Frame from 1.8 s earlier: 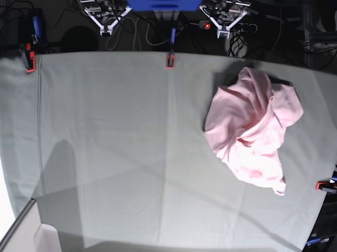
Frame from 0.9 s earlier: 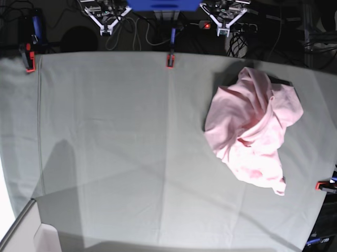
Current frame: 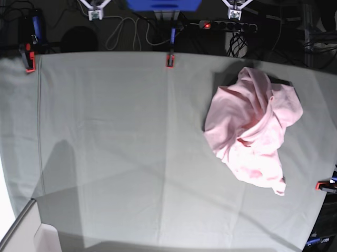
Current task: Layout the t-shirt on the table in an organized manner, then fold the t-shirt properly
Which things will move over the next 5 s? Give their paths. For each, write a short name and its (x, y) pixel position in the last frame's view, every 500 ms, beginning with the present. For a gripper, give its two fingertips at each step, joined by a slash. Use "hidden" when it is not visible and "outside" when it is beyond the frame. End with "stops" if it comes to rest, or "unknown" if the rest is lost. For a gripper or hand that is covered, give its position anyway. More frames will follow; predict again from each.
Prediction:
pink t-shirt: (253, 129) (253, 129) (253, 129) (253, 129) (253, 129) (249, 129) (239, 131) (228, 133) (214, 132) (202, 128) (202, 128)
robot's left gripper: (229, 0)/(229, 0) (229, 21)/(229, 21) (263, 47)/(263, 47) (287, 63)/(280, 68) (292, 87)/(277, 97) (276, 104)/(255, 110) (265, 105)/(265, 105) (186, 133)/(186, 133) (101, 137)/(101, 136) (102, 134)/(80, 124) (254, 134)/(234, 142)
robot's right gripper: (102, 1)/(101, 1) (90, 29)/(90, 29) (86, 68)/(86, 68) (91, 82)/(86, 82) (94, 81)/(85, 81) (93, 80)/(84, 81) (93, 80)/(83, 80) (66, 82)/(57, 81) (39, 77)/(31, 76) (42, 77)/(34, 76) (42, 81)/(34, 79)

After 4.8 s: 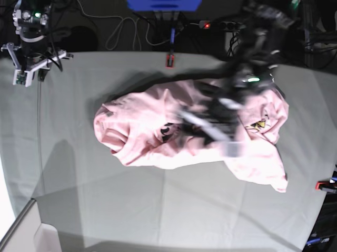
pink t-shirt: (202, 128) (202, 128) (202, 128) (202, 128) (199, 135) (196, 143) (194, 147) stops
robot's left gripper: (195, 146)/(175, 145) (257, 124)/(239, 133) (241, 126)/(224, 135) (228, 142)/(227, 142) outside outside (192, 231)/(159, 237) (253, 153)/(220, 158) (270, 109)/(243, 117) (249, 114)/(241, 116) (214, 114)/(213, 114)
robot's right gripper: (42, 77)/(34, 76) (51, 81)/(43, 80) (52, 80)/(44, 78) (51, 80)/(42, 78) (45, 74)/(37, 73) (45, 69)/(37, 67) (47, 70)/(39, 68) (52, 78)/(44, 77) (54, 82)/(46, 81) (54, 82)/(46, 80) (46, 80)/(38, 78)

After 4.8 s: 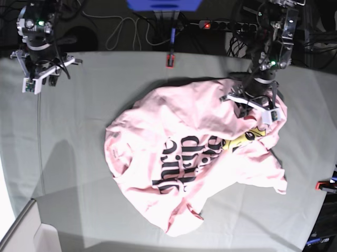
pink t-shirt: (194, 147) (191, 145) (187, 143) (184, 142) (184, 142) (184, 142) (184, 142) (184, 142) (184, 142) (195, 138) (203, 135)
robot's left gripper: (239, 115)/(239, 115) (134, 107)/(133, 107) (78, 106)/(74, 102) (128, 126)/(109, 114) (289, 105)/(271, 114) (297, 107)/(284, 119) (280, 127)/(268, 136) (275, 133)/(266, 139) (279, 141)/(279, 141) (336, 108)/(336, 109) outside
robot's right gripper: (53, 81)/(45, 80) (12, 76)/(5, 73) outside (6, 62)/outside (14, 70)/(7, 67) (21, 75)/(14, 73) (16, 80)/(9, 77) (16, 80)/(9, 77) (17, 79)/(10, 77) (46, 80)/(38, 79) (115, 70)/(100, 72)

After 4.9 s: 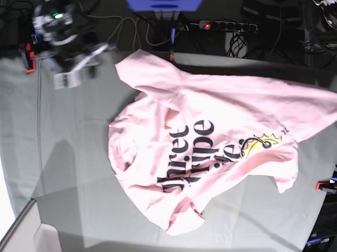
pink t-shirt: (203, 134) (202, 138) (202, 141) (201, 144) (178, 172) (176, 218) (157, 230) (163, 215) (174, 195) (175, 182) (170, 178)
robot's left gripper: outside outside outside outside (325, 200)/(324, 201) outside outside outside (322, 248)/(321, 249) (308, 225)/(299, 233) (314, 203)/(303, 211)
robot's right gripper: (96, 74)/(81, 75) (133, 61)/(117, 66) (132, 57)/(128, 58) (98, 99)/(97, 99) (34, 188)/(32, 188) outside outside outside outside outside outside

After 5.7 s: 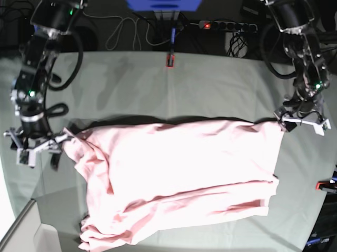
pink t-shirt: (170, 178) (170, 178) (172, 180) (184, 174) (184, 174) (185, 174) (185, 176) (185, 181) (190, 181) stops
robot's left gripper: (301, 115)/(285, 128) (281, 129)/(270, 136) (282, 145)/(281, 145) (324, 139)/(324, 139) (323, 139)/(323, 139) (323, 138)/(322, 139) outside outside outside outside outside
robot's right gripper: (54, 168)/(34, 165) (55, 134)/(35, 133) (47, 133)/(27, 130) (83, 116)/(64, 117) (106, 111)/(86, 112) (102, 120)/(92, 121) (66, 137)/(64, 137) (63, 194)/(62, 194) (117, 207)/(116, 207) (113, 208)/(96, 212) (123, 149)/(106, 152)

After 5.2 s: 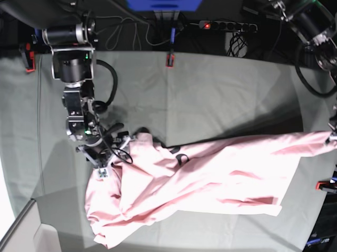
pink t-shirt: (192, 180) (190, 178) (182, 161) (177, 149) (175, 146) (173, 142) (173, 141) (173, 142) stops
robot's left gripper: outside outside (334, 122)/(334, 122) (313, 98)/(313, 98) (288, 83)/(287, 83) (309, 66)/(300, 75) (299, 58)/(290, 67) (296, 67)/(293, 71) (301, 85)/(301, 86) (298, 106)/(298, 106) (306, 100)/(292, 115)
robot's right gripper: (126, 154)/(109, 157) (112, 148)/(111, 148) (48, 122)/(47, 123) (38, 81)/(37, 81) (39, 78)/(38, 77) (40, 77)/(39, 77) stops

